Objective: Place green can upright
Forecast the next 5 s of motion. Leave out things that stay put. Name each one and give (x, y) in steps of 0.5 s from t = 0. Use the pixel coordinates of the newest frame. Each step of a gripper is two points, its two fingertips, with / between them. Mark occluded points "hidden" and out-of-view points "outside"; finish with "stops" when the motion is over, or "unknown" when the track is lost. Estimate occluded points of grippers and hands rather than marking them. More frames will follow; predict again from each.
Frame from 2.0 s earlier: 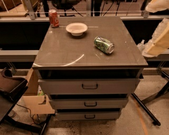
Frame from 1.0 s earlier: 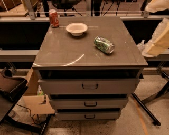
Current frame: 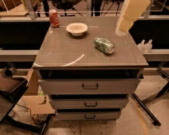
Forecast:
robot gripper: (120, 34)/(135, 0) (105, 32)/(124, 0) (91, 34)/(112, 0) (90, 34)/(110, 1) (89, 34)/(107, 5) (89, 36)/(108, 11) (91, 40)/(111, 18) (92, 45)/(113, 25) (92, 50)/(114, 33) (92, 50)/(113, 37) (95, 50)/(108, 41)

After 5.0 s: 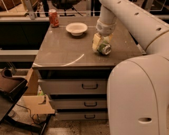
green can: (102, 46) (100, 46) (100, 45) (103, 40) (106, 34) (110, 29) (115, 24) (115, 24) (115, 26) (111, 31) (107, 36)
robot gripper: (95, 50)/(108, 41) (96, 50)/(106, 42) (96, 49)/(106, 42) (99, 43)/(108, 37) (101, 37)/(110, 32) (105, 32)/(113, 27) (109, 27)/(116, 22) (110, 27)/(115, 22) (110, 29)/(114, 24) (106, 34)/(110, 28) (103, 39)/(106, 33)

